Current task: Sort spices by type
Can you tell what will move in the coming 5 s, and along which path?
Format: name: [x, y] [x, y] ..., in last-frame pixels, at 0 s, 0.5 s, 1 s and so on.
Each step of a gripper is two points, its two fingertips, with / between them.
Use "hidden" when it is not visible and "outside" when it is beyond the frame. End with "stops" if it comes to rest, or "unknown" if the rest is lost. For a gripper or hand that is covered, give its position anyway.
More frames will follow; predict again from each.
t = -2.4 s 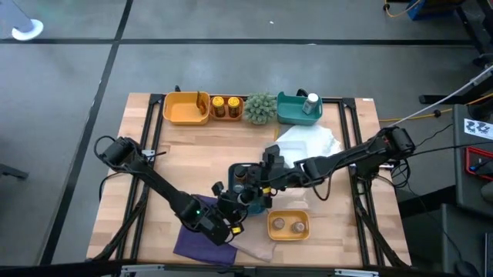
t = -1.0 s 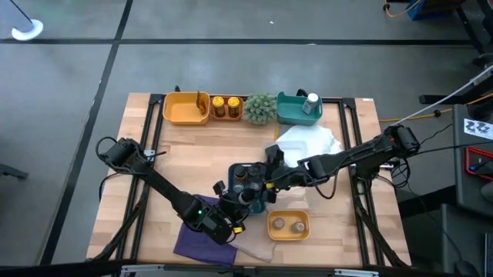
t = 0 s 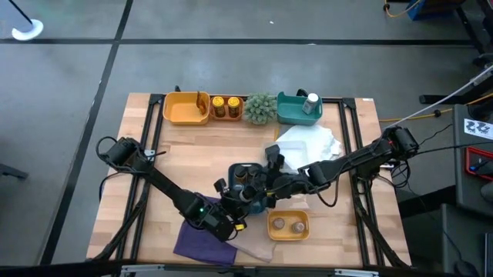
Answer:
robot's left gripper: [247, 191]/[251, 200] [247, 192]/[251, 201] [247, 193]/[252, 203] [247, 192]/[252, 203] [248, 198]/[252, 209] [246, 195]/[251, 206] [245, 196]/[250, 207] [246, 195]/[251, 206] [246, 196]/[250, 207] stops
robot's right gripper: [252, 184]/[255, 171] [251, 191]/[253, 178] [249, 194]/[251, 181] [250, 195]/[252, 182] [250, 196]/[252, 183] [250, 198]/[251, 185] [250, 198]/[251, 185] [250, 198]/[251, 185] [250, 194]/[251, 181] [242, 200]/[244, 186] [242, 204]/[243, 191]

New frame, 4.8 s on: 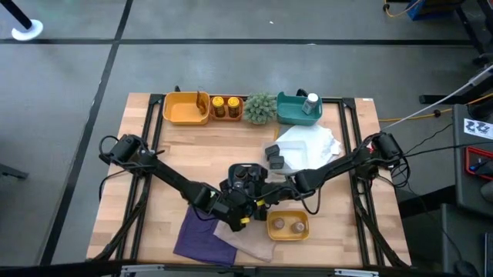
robot's right gripper: [242, 203]/[243, 189] [242, 204]/[243, 191] [242, 204]/[243, 191] [242, 204]/[243, 191] [243, 204]/[243, 191] [243, 204]/[243, 191] [244, 203]/[245, 190] [262, 197]/[262, 183] [296, 186]/[297, 171] stops

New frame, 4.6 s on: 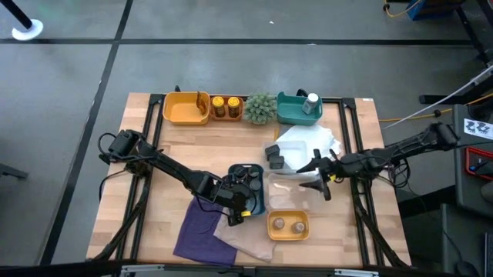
robot's left gripper: [245, 196]/[247, 208] [245, 196]/[246, 208] [245, 196]/[246, 208] [245, 196]/[246, 208] [245, 196]/[246, 208] [245, 196]/[247, 207] [245, 198]/[247, 209] [246, 197]/[248, 210] [246, 191]/[249, 211] [245, 183]/[244, 205] [232, 151]/[231, 175]
robot's right gripper: [298, 185]/[296, 172] [300, 184]/[296, 172] [303, 180]/[301, 168] [303, 176]/[303, 164] stops

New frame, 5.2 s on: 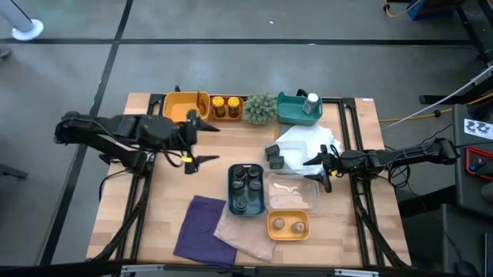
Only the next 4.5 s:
robot's left gripper: [222, 134]/[221, 159] [198, 132]/[199, 153] [186, 134]/[186, 154] [190, 139]/[191, 159] [194, 142]/[195, 161] stops
robot's right gripper: [303, 176]/[303, 164] [303, 176]/[303, 164] [303, 176]/[303, 164] [303, 172]/[302, 160] [312, 171]/[310, 159] [311, 169]/[310, 156] [311, 174]/[309, 161] stops

